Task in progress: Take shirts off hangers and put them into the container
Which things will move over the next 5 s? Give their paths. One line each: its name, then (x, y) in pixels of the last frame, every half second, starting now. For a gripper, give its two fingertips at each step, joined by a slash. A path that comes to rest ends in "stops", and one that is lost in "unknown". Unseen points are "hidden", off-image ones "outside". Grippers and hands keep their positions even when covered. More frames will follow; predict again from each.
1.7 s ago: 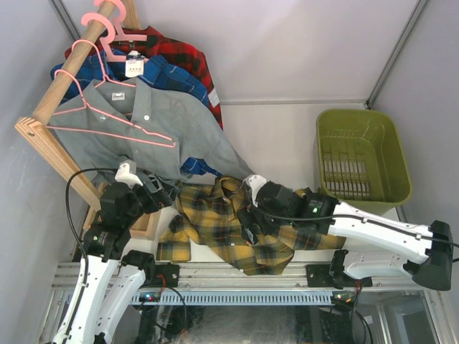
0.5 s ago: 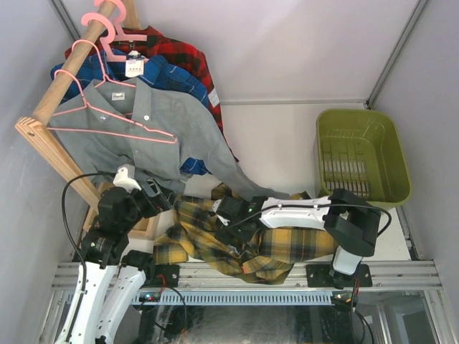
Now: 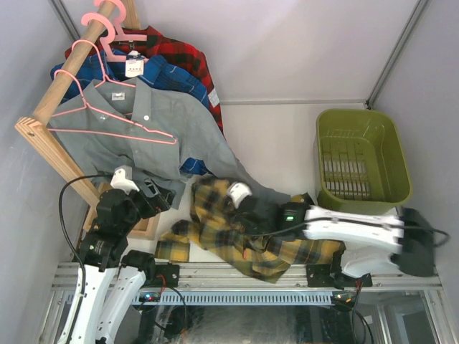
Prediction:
yellow plaid shirt: (247, 229) (302, 179) (357, 129) (354, 160) (344, 181) (342, 181) (342, 180) (341, 178) (342, 178) (343, 176) (343, 171)
robot's left gripper: (154, 199)/(174, 191) (153, 199)/(173, 191) (150, 199)/(172, 192) (144, 197)/(166, 190) stops
robot's right gripper: (246, 223)/(247, 222) (310, 164)/(312, 164) (386, 95)/(387, 95) (389, 113)/(391, 114) (346, 162)/(347, 162) (360, 147)/(361, 148) (351, 135)/(375, 145) (289, 169)/(314, 169) (270, 207)/(293, 204) (277, 210)/(284, 209) (288, 194)/(289, 194)

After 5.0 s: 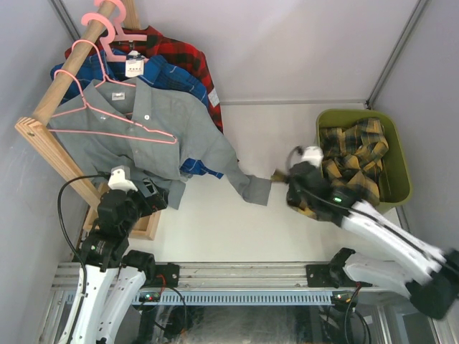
yellow plaid shirt: (343, 171) (364, 151) (354, 162) stops
robot's right gripper: (291, 186)/(291, 186) (388, 103)/(389, 103) (336, 185)/(336, 185) (343, 143)/(360, 147) (327, 190)/(335, 194) (314, 160)/(329, 162) (287, 163)/(302, 158) (268, 138)/(283, 131) (220, 100)/(233, 89) (177, 102)/(184, 91) (172, 110)/(179, 95)

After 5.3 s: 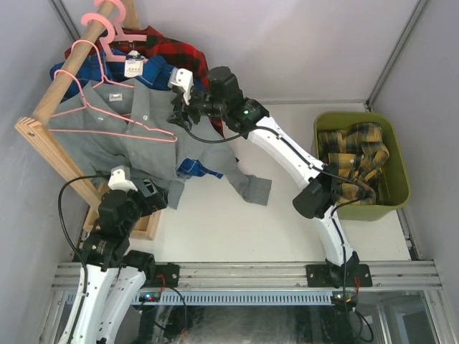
grey shirt: (151, 138) (151, 138) (151, 138) (151, 140) (153, 138) (155, 134) (161, 125) (185, 121) (214, 134) (249, 161) (268, 193)
pink wire hanger: (117, 90) (118, 90) (118, 90) (116, 92) (115, 89) (115, 83) (126, 65) (168, 62) (202, 76) (229, 105) (241, 154)
robot's right gripper: (166, 121)/(171, 105) (165, 104)/(171, 87) (167, 113)/(174, 93) (164, 125)/(166, 108) (153, 118)/(154, 117) (154, 107)/(155, 106) (167, 100)/(167, 99) (214, 98)/(214, 98) (262, 94)/(262, 94) (314, 104)/(314, 104) (272, 182)/(272, 182)

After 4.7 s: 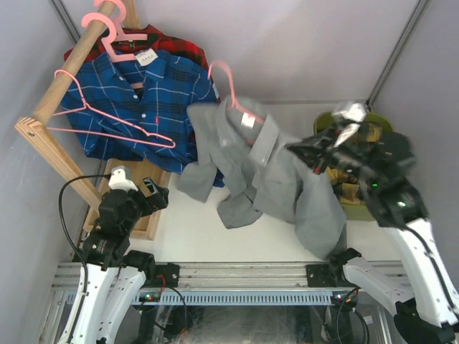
grey shirt: (265, 174) (269, 207) (265, 209) (265, 209) (265, 209) (266, 209) (260, 205) (244, 191) (235, 185) (239, 190) (241, 192)
pink wire hanger: (242, 118) (238, 181) (228, 199) (229, 196) (228, 193) (225, 190) (221, 178) (217, 147) (216, 131) (220, 141) (222, 146)
robot's left gripper: (144, 197)/(166, 190) (167, 193)/(186, 192) (201, 192)/(212, 196) (210, 180)/(217, 180) (214, 175)/(216, 175) (212, 178)/(212, 178) (215, 172)/(215, 172) (207, 120)/(207, 120) (225, 116)/(225, 116) (222, 123)/(222, 123) (220, 127)/(220, 127)
robot's right gripper: (287, 142)/(288, 142) (273, 190)/(273, 189) (262, 206)/(262, 205) (262, 204)/(263, 203) (263, 203)/(263, 202) (262, 204)/(268, 196) (265, 185)/(278, 173) (286, 147)/(310, 133) (261, 142)/(276, 138) (252, 141)/(269, 140) (243, 147)/(255, 145)

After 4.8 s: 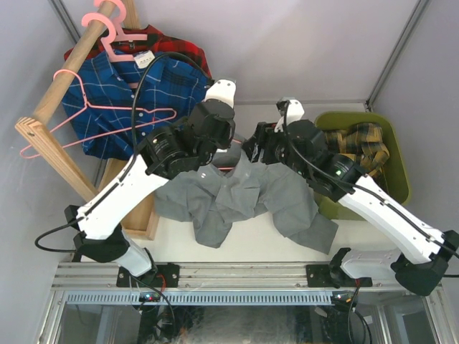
grey shirt: (241, 192) (241, 191) (241, 191) (241, 190) (242, 190) (244, 190) (248, 190) (250, 190) stops
pink wire hanger: (222, 145) (222, 148) (222, 150) (221, 149) (220, 148) (222, 148) (226, 149) (228, 151) (228, 154) (228, 156) (227, 159)
robot's left gripper: (222, 125)/(222, 125) (219, 129)/(219, 129) (214, 128)/(214, 128) (213, 127)/(213, 127) (215, 129)/(215, 129) (218, 132)/(218, 132) (219, 138)/(219, 138) (218, 142)/(218, 142) (220, 145)/(220, 145) (216, 147)/(216, 147) (215, 156)/(215, 156)
robot's right gripper: (243, 145)/(259, 143) (257, 145)/(257, 145) (256, 147)/(271, 145) (260, 156)/(279, 153) (261, 150)/(277, 148) (275, 144)/(276, 144) (292, 141)/(295, 142) (293, 142)/(306, 143) (296, 144)/(302, 145) (293, 145)/(306, 146) (295, 147)/(305, 148)

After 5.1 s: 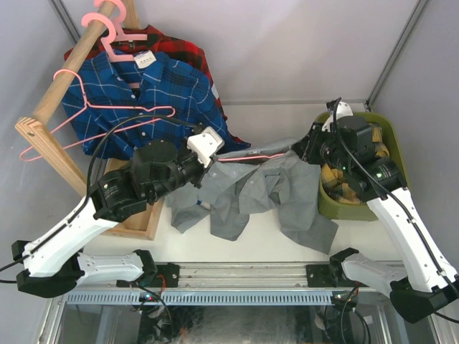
grey shirt: (252, 192) (252, 194) (250, 197) (248, 200) (249, 212) stops
pink wire hanger: (227, 160) (227, 162) (218, 163) (224, 166) (234, 197) (235, 199) (238, 199) (240, 191) stops
robot's left gripper: (215, 157)/(215, 157) (215, 159)/(215, 159) (204, 156)/(204, 156) (201, 155)/(201, 155) (193, 149)/(193, 149) (214, 182)/(227, 190) (209, 183)/(223, 190) (203, 180)/(221, 188) (221, 171)/(239, 182) (238, 165)/(254, 177) (249, 166)/(251, 168)
robot's right gripper: (296, 146)/(299, 146) (295, 152)/(296, 152) (284, 168)/(284, 168) (281, 176)/(282, 176) (282, 177)/(293, 174) (252, 197)/(268, 193) (254, 212)/(258, 210) (253, 203)/(254, 203) (258, 199)/(258, 198) (257, 200)/(257, 200) (255, 203)/(256, 202)

